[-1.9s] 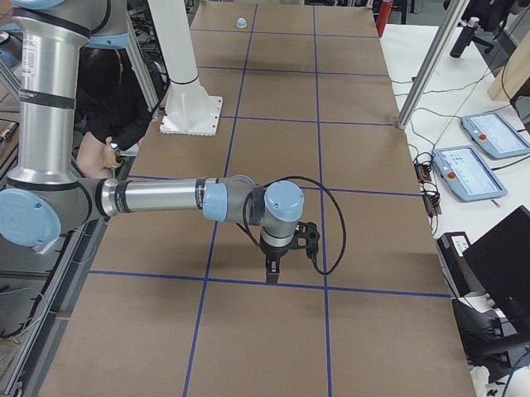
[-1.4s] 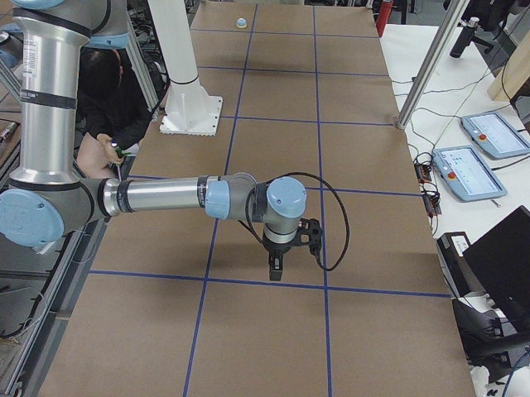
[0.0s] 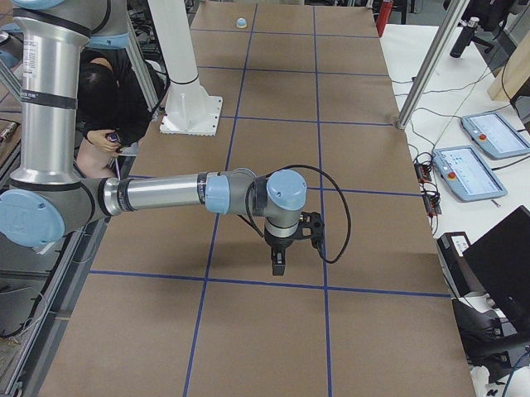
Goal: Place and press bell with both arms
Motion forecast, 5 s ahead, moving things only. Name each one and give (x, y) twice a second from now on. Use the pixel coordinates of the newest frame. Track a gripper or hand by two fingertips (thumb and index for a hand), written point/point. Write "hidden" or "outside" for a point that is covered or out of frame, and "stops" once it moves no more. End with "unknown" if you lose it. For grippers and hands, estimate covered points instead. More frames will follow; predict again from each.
robot's left gripper: outside outside (254, 12)/(262, 24) (238, 23)/(249, 34) (233, 28)/(247, 33) (228, 25)/(242, 28) (229, 25)/(242, 27) (230, 21)/(243, 23) stops

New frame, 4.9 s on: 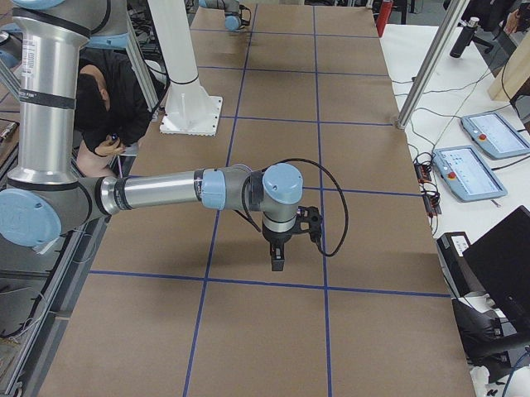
small blue and white bell: hidden hidden hidden hidden hidden hidden (285, 26) (297, 38) (312, 55) (315, 74) (315, 95)
robot's left gripper: (232, 21)/(245, 24) (233, 22)/(246, 25) (234, 21)/(246, 24) (236, 22)/(245, 24) (236, 14)/(244, 17) (241, 14)/(250, 18) (270, 23)/(278, 29) (294, 29)/(299, 37) (312, 49)/(314, 57) (320, 81)/(319, 87) (318, 103)/(317, 109)
robot's right gripper: (274, 238)/(276, 266) (274, 238)/(276, 266) (274, 238)/(276, 267) (274, 239)/(276, 267) (274, 238)/(276, 267) (276, 238)/(278, 266) (277, 237)/(279, 265) (277, 236)/(279, 264) (279, 236)/(281, 264) (282, 231)/(285, 259) (285, 224)/(288, 252)

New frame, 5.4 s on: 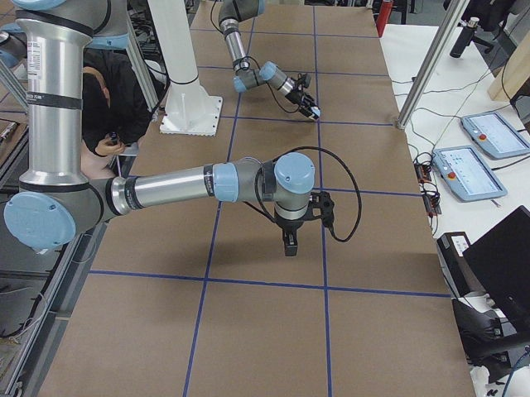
hand on the left: (109, 139)/(119, 146) (107, 144)/(116, 152) (105, 152)/(112, 160) (94, 150)/(100, 157) (88, 149)/(93, 155) outside outside (92, 144)/(93, 153) stops
hand on the right: (118, 146)/(113, 154) (109, 137)/(108, 150) (108, 140)/(110, 154) (100, 146)/(100, 155) (97, 147)/(96, 155) stops
robot's left gripper: (318, 112)/(316, 119) (319, 115)/(318, 123) (319, 117)/(318, 124) (319, 115)/(317, 125) (332, 107)/(329, 118) (349, 89)/(346, 101) (355, 72)/(351, 85) (354, 52)/(348, 64) (343, 28)/(336, 39) (324, 17)/(317, 27) (315, 15)/(309, 23)
robot's right gripper: (286, 222)/(289, 251) (286, 221)/(290, 249) (286, 221)/(290, 249) (287, 220)/(290, 248) (295, 210)/(301, 238) (315, 182)/(322, 207) (328, 136)/(329, 153) (319, 114)/(318, 116) (315, 107)/(315, 107) (318, 107)/(318, 107) (318, 110)/(318, 110)

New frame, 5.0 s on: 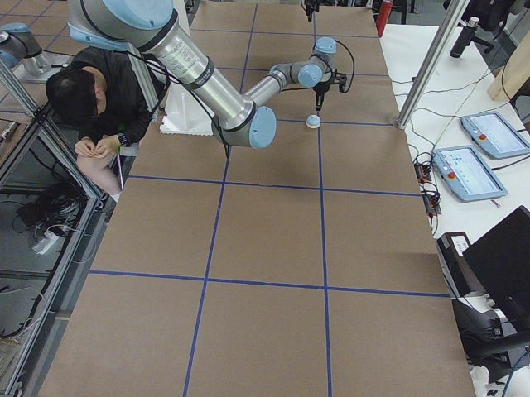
hand on the left: (93, 145)/(94, 154) (93, 145)/(94, 154) (93, 145)/(93, 154) (92, 144)/(93, 152) (92, 144)/(93, 151) outside outside outside (103, 130)/(108, 136) stops
hand on the right: (97, 146)/(95, 155) (96, 147)/(95, 155) (96, 147)/(95, 154) (96, 146)/(95, 153) (95, 145)/(96, 151) outside outside outside (96, 132)/(97, 141) stops
robot's left gripper: (315, 15)/(308, 23) (315, 14)/(308, 22) (315, 14)/(308, 23) (315, 14)/(308, 23) (315, 9)/(308, 17) outside outside outside stops
robot's right gripper: (318, 111)/(318, 111) (315, 115)/(315, 115) (314, 119)/(314, 119) (317, 114)/(317, 114) (322, 100)/(320, 108) (323, 114)/(323, 131) (325, 151)/(330, 172) (311, 200)/(316, 225) (286, 233)/(292, 260) (283, 241)/(288, 269) (284, 249)/(287, 279)

